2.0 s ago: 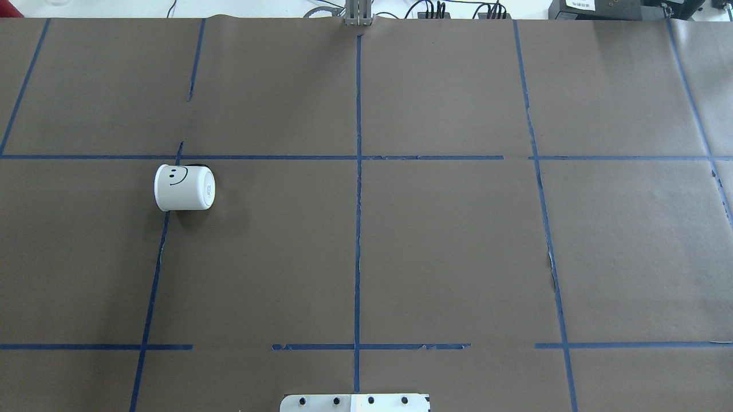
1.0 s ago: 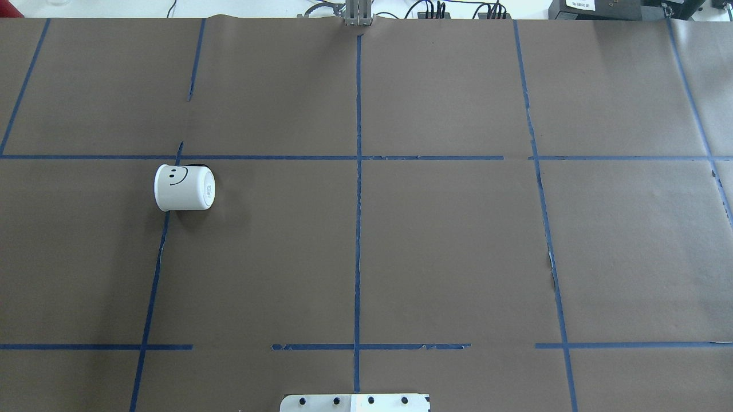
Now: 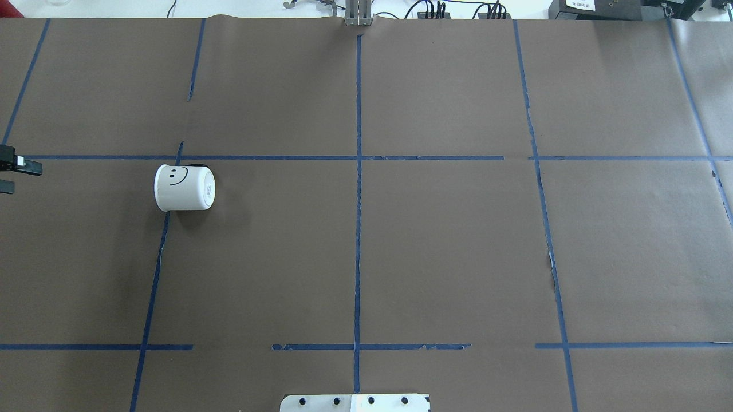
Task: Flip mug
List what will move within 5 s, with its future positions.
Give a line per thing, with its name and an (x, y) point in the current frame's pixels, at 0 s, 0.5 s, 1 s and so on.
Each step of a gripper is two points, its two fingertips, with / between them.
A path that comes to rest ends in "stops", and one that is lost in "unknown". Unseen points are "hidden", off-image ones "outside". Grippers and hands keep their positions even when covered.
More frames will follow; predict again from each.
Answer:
white mug with smiley face: (184, 188) (184, 188) (184, 188) (184, 188) (184, 188) (184, 188) (184, 188) (185, 187) (188, 183) (188, 181) (196, 173)
robot's left gripper: (11, 187)/(38, 170) (104, 165)/(122, 144) (106, 164)/(108, 136) (131, 197)/(128, 174) (137, 205)/(137, 188) (147, 189)/(148, 173) (163, 176)/(165, 159) (171, 172)/(173, 159) (179, 170)/(180, 166) (183, 170)/(183, 168) (191, 159)/(191, 158)

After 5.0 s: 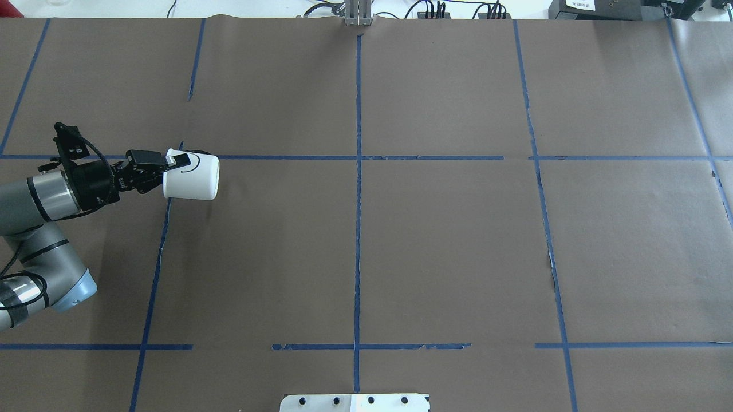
white mug with smiley face: (191, 175) (246, 157) (296, 153) (343, 161) hidden hidden hidden hidden (350, 193) stops
robot's left gripper: (190, 161)/(190, 159) (241, 134)/(242, 132) (308, 137)/(311, 136) (357, 147)/(361, 147) (367, 166)/(371, 166) (365, 181)/(369, 181) (366, 186)/(370, 186) (353, 187)/(384, 187) (335, 154)/(379, 153) (258, 114)/(306, 121) (116, 96)/(166, 109)

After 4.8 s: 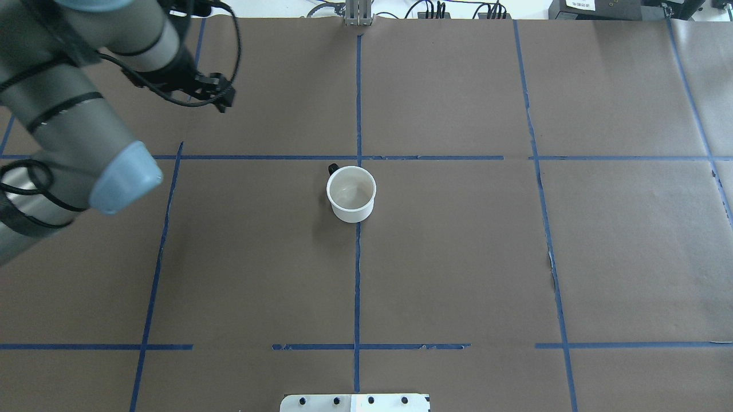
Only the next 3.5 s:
robot's left gripper: (171, 98)/(221, 109) (23, 107)/(71, 121) outside outside outside outside outside outside

